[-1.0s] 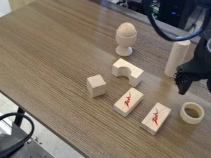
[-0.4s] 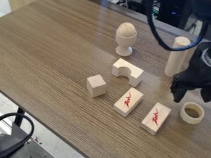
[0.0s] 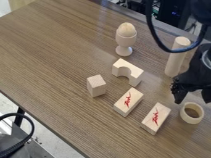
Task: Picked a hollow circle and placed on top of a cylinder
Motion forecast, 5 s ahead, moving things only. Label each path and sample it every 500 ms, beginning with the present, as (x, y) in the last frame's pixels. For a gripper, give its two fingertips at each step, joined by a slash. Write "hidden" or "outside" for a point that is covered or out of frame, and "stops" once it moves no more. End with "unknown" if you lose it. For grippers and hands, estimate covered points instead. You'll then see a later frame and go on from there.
wooden ring: (192, 113) (192, 113) (192, 113) (190, 109) (192, 83) (195, 58) (197, 33) (192, 34) (188, 36) (185, 37) (184, 38)
black robot gripper: (178, 103)/(207, 103) (179, 108)/(208, 108) (177, 115)/(206, 115) (177, 111)/(203, 111) (178, 87)/(205, 86) (180, 63)/(207, 62) (182, 39)/(209, 38) (178, 40)/(205, 37) (174, 41)/(200, 36) (172, 42)/(197, 36) (171, 43)/(196, 38)

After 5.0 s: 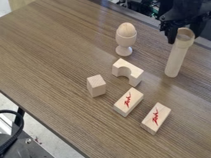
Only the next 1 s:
wooden ring: (184, 38) (182, 43) (181, 48)

